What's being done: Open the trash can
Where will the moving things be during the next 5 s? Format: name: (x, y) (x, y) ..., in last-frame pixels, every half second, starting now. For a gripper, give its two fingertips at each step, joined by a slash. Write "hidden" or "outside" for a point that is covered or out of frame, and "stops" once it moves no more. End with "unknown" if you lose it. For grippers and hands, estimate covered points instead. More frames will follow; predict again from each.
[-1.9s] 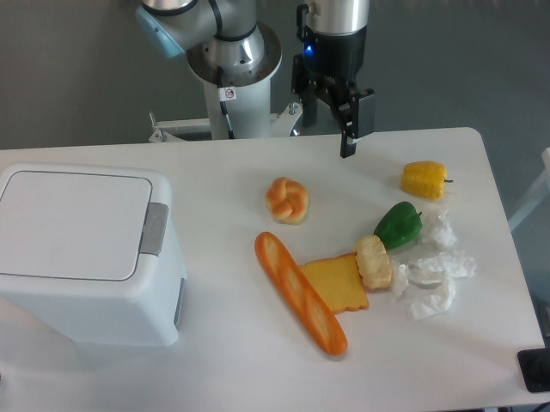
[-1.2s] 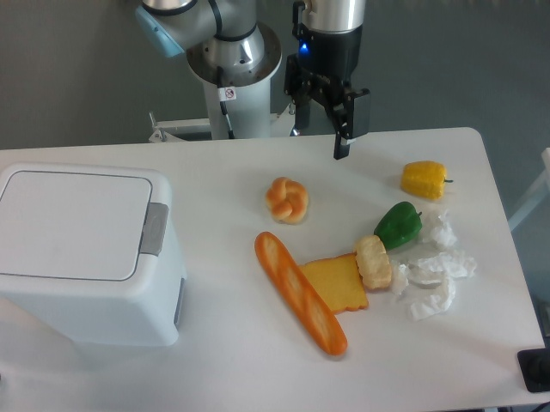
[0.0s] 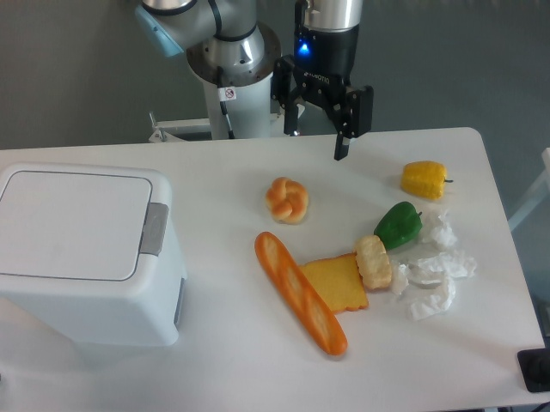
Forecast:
gripper: (338, 157)/(291, 133) (341, 166)/(287, 146) (326, 179)/(267, 160) (310, 187)/(245, 173) (300, 194)/(233, 185) (278, 208)/(213, 200) (258, 214)/(193, 204) (245, 224)/(182, 213) (238, 232)/(175, 220) (229, 238)/(166, 225) (227, 241)/(164, 229)

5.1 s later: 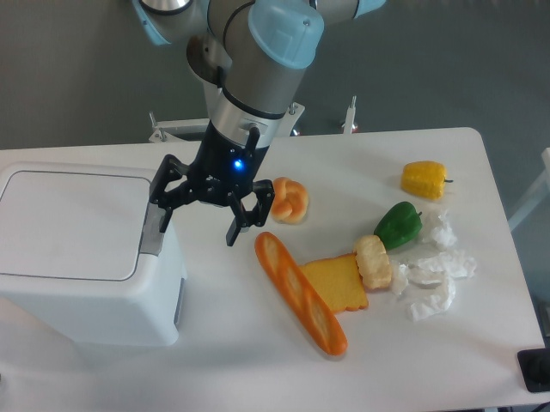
white trash can lid: (72, 225) (72, 225) (72, 225) (72, 225) (72, 225) (72, 225) (72, 225) (72, 225) (51, 212) (31, 200) (14, 193)

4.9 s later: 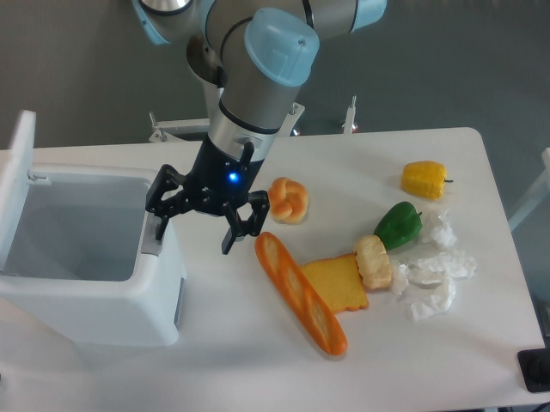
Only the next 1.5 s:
white trash can lid: (15, 190) (11, 203) stops

